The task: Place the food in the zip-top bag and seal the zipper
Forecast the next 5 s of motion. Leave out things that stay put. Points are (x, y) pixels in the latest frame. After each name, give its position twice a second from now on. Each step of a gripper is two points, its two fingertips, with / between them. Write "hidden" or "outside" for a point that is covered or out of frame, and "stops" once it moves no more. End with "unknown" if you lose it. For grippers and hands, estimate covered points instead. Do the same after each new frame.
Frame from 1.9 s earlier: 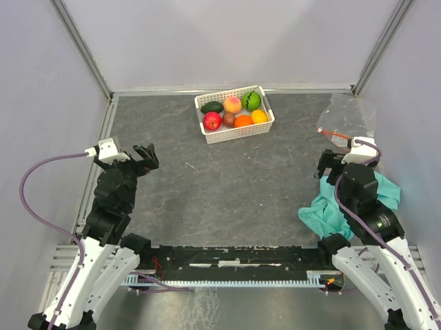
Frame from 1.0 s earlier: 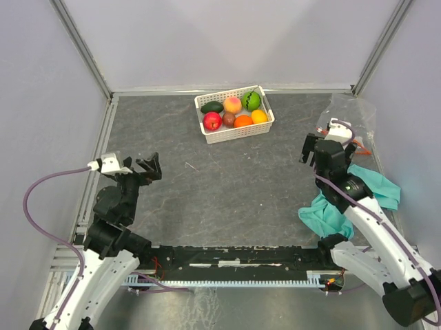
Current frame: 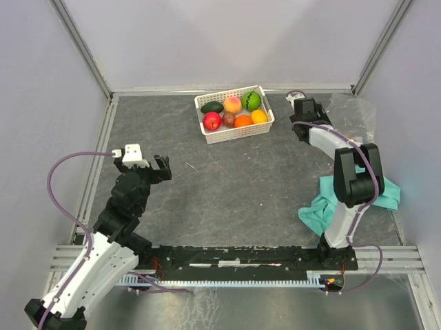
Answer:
clear zip-top bag with orange zipper: (347, 124) (347, 124) (328, 131) (300, 151) (280, 160) (261, 166) (250, 166) (240, 163) (232, 164) (229, 167) (221, 163)
robot's left gripper: (142, 158)/(166, 156) (141, 158)/(166, 157) (152, 153)/(177, 155) (175, 153)/(195, 154) (199, 161)/(217, 164) (217, 171)/(236, 176) (220, 176)/(239, 182) (217, 175)/(235, 179) (222, 175)/(222, 175) (215, 177)/(215, 177) (217, 176)/(217, 176)
robot's right gripper: (312, 131)/(329, 123) (322, 127)/(323, 127) (309, 122)/(309, 122) (296, 137)/(296, 137) (268, 150)/(268, 150) (250, 151)/(250, 151) (246, 148)/(246, 148) (243, 146)/(243, 146) (244, 147)/(246, 148) (242, 146)/(255, 149) (250, 147)/(269, 145)

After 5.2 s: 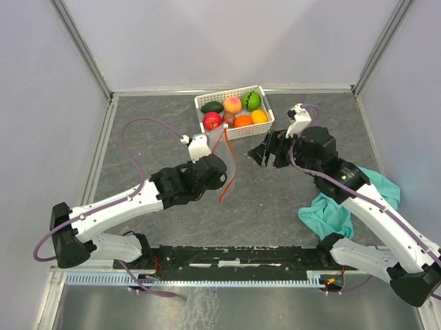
clear zip-top bag with orange zipper: (218, 162) (221, 161) (227, 160) (224, 161) (214, 163) (197, 155) (179, 146) (170, 143) (171, 144) (173, 147) (176, 147)
white plastic basket: (234, 115) (234, 115) (234, 115) (234, 115) (234, 115) (234, 115) (234, 115) (234, 115) (240, 116) (256, 120) (264, 123)
orange: (243, 123) (243, 123) (243, 123) (243, 123) (243, 123) hidden hidden (243, 123) (247, 124) (260, 129) (269, 134)
yellow lemon: (259, 118) (259, 118) (259, 118) (259, 118) (259, 118) (259, 118) hidden hidden (264, 121) (278, 131) (287, 136)
red apple: (212, 121) (212, 121) (212, 121) (212, 121) (212, 121) (212, 121) (212, 121) (212, 121) (218, 120) (233, 121) (241, 122)
dark green avocado: (212, 107) (212, 107) (212, 107) (212, 107) (212, 107) (212, 107) (212, 107) (212, 107) (219, 107) (237, 107) (247, 109)
peach: (232, 105) (232, 105) (232, 105) (232, 105) (232, 105) (232, 105) (232, 105) (232, 105) (240, 106) (258, 110) (267, 114)
small green watermelon: (251, 100) (251, 100) (251, 100) (251, 100) (251, 100) (251, 100) (251, 100) (251, 100) (259, 103) (272, 107) hidden
brown passion fruit: (229, 120) (229, 120) (229, 120) (229, 120) (229, 120) hidden hidden (229, 120) (234, 120) (249, 122) (257, 125)
robot's left gripper: (219, 174)/(219, 174) (218, 171)/(218, 171) (206, 170)/(206, 170) (205, 169)/(211, 167) (193, 165)/(193, 165) (175, 159)/(175, 159) (164, 147)/(164, 147) (153, 142)/(153, 142) (154, 145)/(154, 145) (158, 147)/(158, 147) (165, 147)/(165, 147)
robot's right gripper: (248, 152)/(267, 149) (230, 165)/(242, 163) (250, 157)/(250, 157) (238, 162)/(238, 162) (231, 165)/(231, 165) (212, 155)/(223, 152) (234, 132)/(250, 130) (241, 125)/(260, 123) (250, 119)/(269, 119) (266, 132)/(286, 134) (271, 133)/(292, 135)

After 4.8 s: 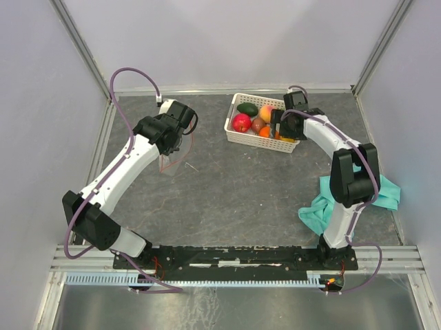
clear zip-top bag with orange zipper: (175, 147) (176, 146) (177, 146) (178, 147) (183, 150) (193, 152) (205, 152) (208, 158) (212, 163) (215, 163) (216, 161)
orange: (268, 133) (269, 134) (269, 133) (271, 134) (270, 133) (252, 130) (227, 130) (225, 143) (218, 161) (211, 175) (213, 174)
robot's left gripper: (161, 147)/(161, 147) (168, 148)/(168, 148) (170, 149)/(170, 149) (173, 151)/(173, 151) (180, 153)/(180, 153) (191, 155)/(191, 155) (201, 155)/(201, 155) (210, 156)/(210, 156) (214, 160)/(214, 160) stops
robot's right gripper: (273, 136)/(294, 138) (265, 127)/(285, 128) (258, 135)/(277, 135) (259, 137)/(277, 137) (261, 129)/(279, 129) (241, 128)/(260, 124) (214, 130)/(229, 124) (211, 151)/(226, 146) (214, 152)/(232, 148) (216, 147)/(236, 143) (233, 150)/(249, 148)

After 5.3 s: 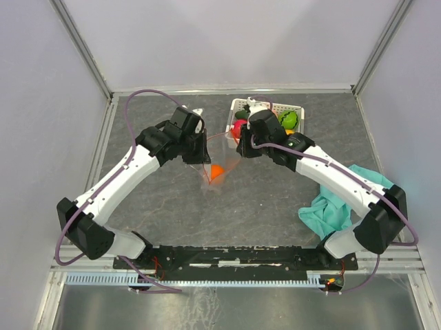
clear zip-top bag with orange zipper: (216, 160) (214, 155) (206, 155) (201, 155) (201, 156) (201, 156) (200, 157) (200, 157) (203, 157) (208, 157) (210, 158)
orange: (215, 174) (213, 166) (203, 167) (196, 167) (197, 168) (198, 170) (196, 170) (196, 170) (198, 170) (204, 169) (208, 169)
yellow lemon: (288, 139) hidden hidden (288, 139) (288, 139) (288, 140) (286, 139) (287, 133) (286, 127) (264, 129) (235, 142)
robot's left gripper: (210, 161)/(210, 161) (187, 151)/(187, 151) (188, 154)/(188, 154) (188, 153)/(188, 153) (188, 154)/(188, 154) (187, 155)/(187, 155) (186, 156)/(186, 156) (186, 157)/(186, 157) (190, 157)/(190, 157) (196, 156)/(196, 156) (202, 157)/(202, 157)
robot's right gripper: (238, 149)/(241, 148) (239, 139)/(239, 139) (228, 139)/(240, 136) (259, 127)/(278, 124) (275, 135)/(296, 131) (276, 142)/(297, 140) (276, 141)/(294, 140) (276, 142)/(292, 141) (277, 126)/(294, 126) (252, 133)/(269, 131) (223, 148)/(237, 147)

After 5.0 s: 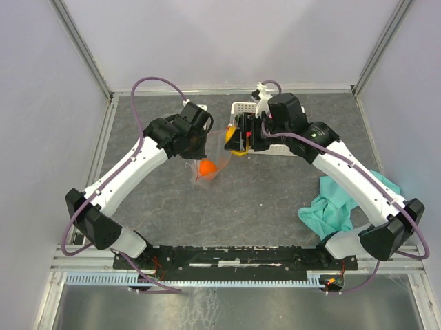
clear zip-top bag with orange zipper: (210, 157) (213, 159) (214, 162) (216, 165) (215, 166) (215, 166) (216, 166) (219, 165) (219, 163) (216, 160) (210, 160)
orange: (208, 169) (212, 169) (209, 171) (205, 174) (206, 174) (207, 173) (212, 174) (222, 175) (222, 171) (216, 169) (208, 171)
yellow lemon: (236, 141) (224, 149) (221, 158) (219, 167) (218, 172) (217, 176) (218, 178) (220, 183) (217, 181) (211, 179) (204, 180)
robot's left gripper: (201, 157)/(201, 157) (205, 157)/(205, 157) (209, 160)/(209, 160) (212, 162)/(212, 162) (206, 160)/(206, 160) (205, 160)/(205, 160) (206, 160)/(206, 160) (205, 161)/(205, 161) (205, 163)/(205, 163) (197, 158)/(197, 158) (195, 156)/(195, 156)
robot's right gripper: (226, 147)/(240, 145) (212, 153)/(226, 155) (215, 153)/(231, 156) (216, 145)/(234, 150) (216, 146)/(234, 147) (233, 145)/(249, 143) (239, 160)/(239, 160) (228, 146)/(228, 146) (236, 154)/(236, 154) (244, 146)/(244, 146) (231, 143)/(241, 139)

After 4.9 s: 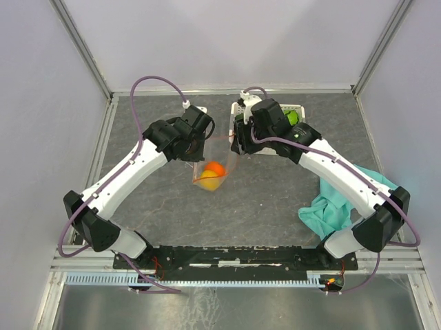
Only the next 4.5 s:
clear zip-top bag with orange zipper: (214, 161) (200, 160) (201, 160) (202, 161) (203, 162) (203, 162) (206, 162) (209, 163) (209, 166) (208, 170)
orange: (215, 171) (190, 169) (193, 169) (196, 170) (198, 171) (197, 172) (201, 171) (204, 172) (207, 175) (203, 178)
yellow lemon: (209, 180) (191, 178) (192, 179) (194, 180) (196, 181) (196, 181) (199, 182) (202, 183) (204, 185) (204, 188)
red apple: hidden (243, 133) (242, 133) (242, 133) (243, 134) (244, 133) (250, 129) (242, 135) (222, 150) (218, 157)
dark green avocado: (246, 120) (246, 120) hidden hidden hidden hidden (239, 129) hidden hidden hidden
robot's left gripper: (196, 158)/(196, 158) (188, 154)/(188, 154) (187, 153)/(187, 153) (187, 154)/(187, 154) (188, 155)/(188, 155) (190, 157)/(190, 157) (193, 157)/(193, 157) (197, 157)/(197, 157) (201, 161)/(201, 161) (203, 162)/(203, 162)
robot's right gripper: (232, 147)/(240, 144) (249, 126)/(265, 122) (245, 131)/(264, 128) (237, 134)/(256, 132) (233, 139)/(251, 135) (235, 139)/(251, 135) (242, 131)/(260, 126) (235, 142)/(254, 131) (213, 161)/(229, 150) (210, 162)/(227, 154)

